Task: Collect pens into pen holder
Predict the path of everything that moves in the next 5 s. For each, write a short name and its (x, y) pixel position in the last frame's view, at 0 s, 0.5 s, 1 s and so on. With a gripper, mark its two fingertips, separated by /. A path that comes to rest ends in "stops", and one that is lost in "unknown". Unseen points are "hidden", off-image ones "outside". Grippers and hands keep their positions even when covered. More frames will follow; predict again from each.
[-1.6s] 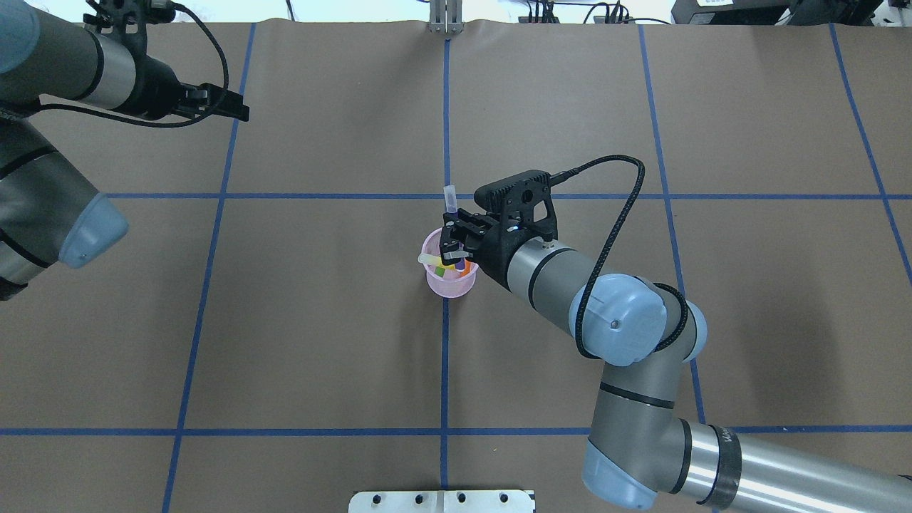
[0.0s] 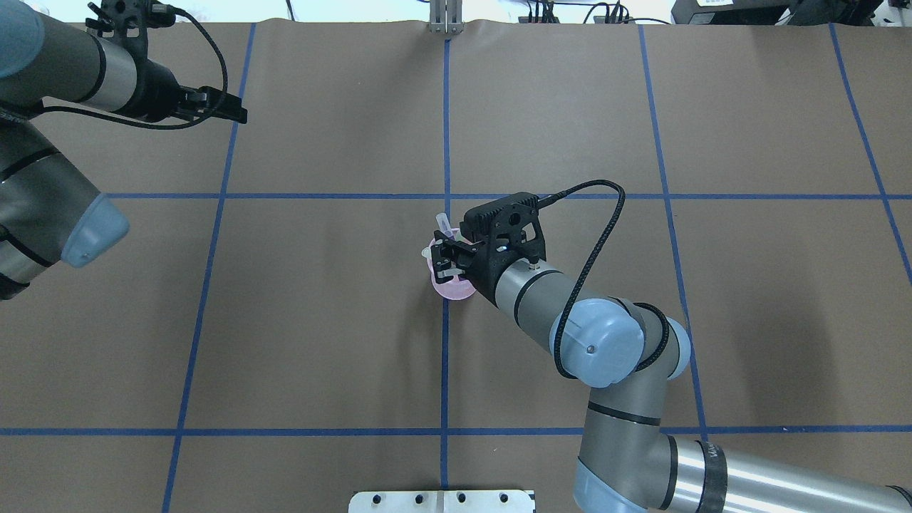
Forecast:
robot's left gripper: (196, 114)/(245, 117) (158, 92)/(208, 95) (56, 57)/(112, 64) outside outside outside outside outside stops
robot's right gripper: (429, 236)/(460, 225) (430, 225)/(487, 207) (541, 194)/(603, 188) (737, 148)/(800, 141) (910, 167)/outside outside outside outside outside outside outside

